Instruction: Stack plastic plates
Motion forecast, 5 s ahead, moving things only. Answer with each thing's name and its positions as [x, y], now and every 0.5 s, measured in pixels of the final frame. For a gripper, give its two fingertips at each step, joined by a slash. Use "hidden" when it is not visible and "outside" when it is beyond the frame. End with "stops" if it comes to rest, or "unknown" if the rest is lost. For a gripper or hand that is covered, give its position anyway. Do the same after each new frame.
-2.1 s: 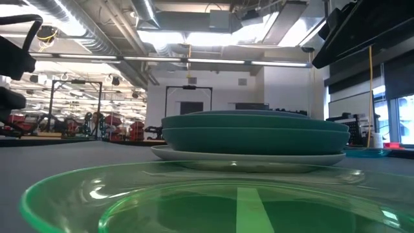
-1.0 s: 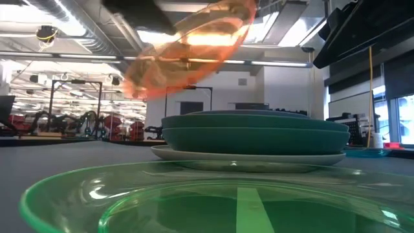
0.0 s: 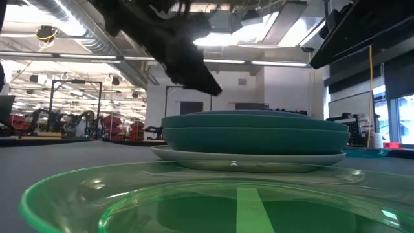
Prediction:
translucent blue plate: hidden hidden hidden hidden hidden [406, 92] [306, 84] [254, 97] [233, 109] hidden hidden
robot's left gripper: [218, 94]/[220, 92] [207, 50]/[205, 46] [197, 31]/[193, 25] [199, 33]/[195, 28] [199, 34]/[195, 29] [184, 35]/[179, 32] [143, 45]/[136, 42] [128, 66]/[119, 64] [128, 65]/[119, 64] [128, 65]/[120, 63] [129, 63]/[121, 61]
robot's right gripper: [324, 56]/[314, 66] outside outside outside outside outside [324, 65]/[324, 65] [263, 79]/[263, 79] [255, 117]/[255, 117] [243, 68]/[246, 79] [325, 27]/[296, 52]

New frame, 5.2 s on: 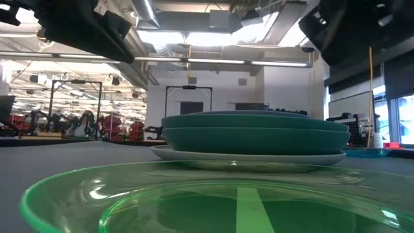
translucent green plate: [239, 206] [239, 206] [239, 206] [268, 190] [256, 70] [251, 57] [248, 49] hidden hidden hidden hidden
robot's left gripper: [131, 60]/[123, 58] [132, 59]/[124, 57] [132, 57]/[124, 55] [134, 55]/[125, 52] [134, 53]/[126, 50] [134, 53]/[126, 50] [134, 53]/[126, 50] [134, 53]/[126, 50] [135, 52]/[126, 49] [135, 51]/[127, 48] [136, 49]/[128, 46]
robot's right gripper: [386, 27]/[327, 59] outside outside/[387, 191] outside [401, 5]/[399, 5] outside [254, 83]/[254, 83] [240, 122]/[240, 122] [247, 57]/[245, 62] [290, 51]/[290, 50] [324, 126]/[329, 121]

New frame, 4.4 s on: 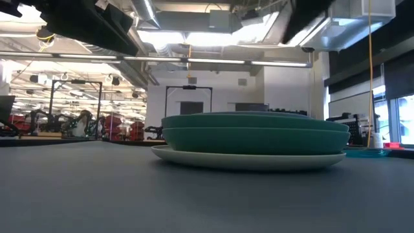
translucent teal plate: [362, 153] [362, 153] [362, 153] [357, 152] [331, 146] [290, 119] [254, 94] [246, 102] [249, 113] hidden hidden
robot's left gripper: [135, 52]/[127, 49] [136, 49]/[128, 46] [139, 50]/[131, 47] [139, 50]/[131, 47] [139, 50]/[131, 47] [138, 50]/[131, 47] [142, 51]/[136, 49] [142, 51]/[135, 49] [143, 63]/[137, 63] [139, 65]/[136, 63] [123, 56]/[122, 54]
robot's right gripper: [282, 42]/[281, 43] [319, 112]/[324, 108] [322, 147]/[330, 143] [327, 154]/[332, 152] [314, 147]/[314, 147] [274, 107]/[274, 107] [255, 70]/[255, 71] [249, 81]/[248, 82] [247, 78]/[245, 83] [252, 67]/[247, 74] [274, 59]/[268, 64]

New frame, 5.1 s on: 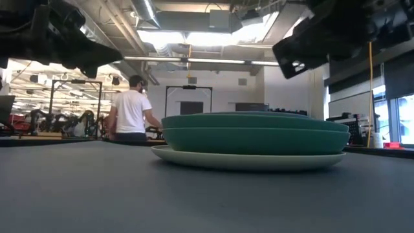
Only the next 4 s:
robot's left gripper: [121, 55]/[121, 54] [121, 54]/[121, 54] [121, 55]/[121, 55] [121, 55]/[121, 55] [119, 50]/[119, 50] [110, 41]/[110, 41] stops
robot's right gripper: [283, 52]/[278, 55] [280, 58]/[280, 59] [294, 74]/[294, 74] [312, 73]/[312, 73] [325, 63]/[325, 63] [325, 67]/[325, 67] stops

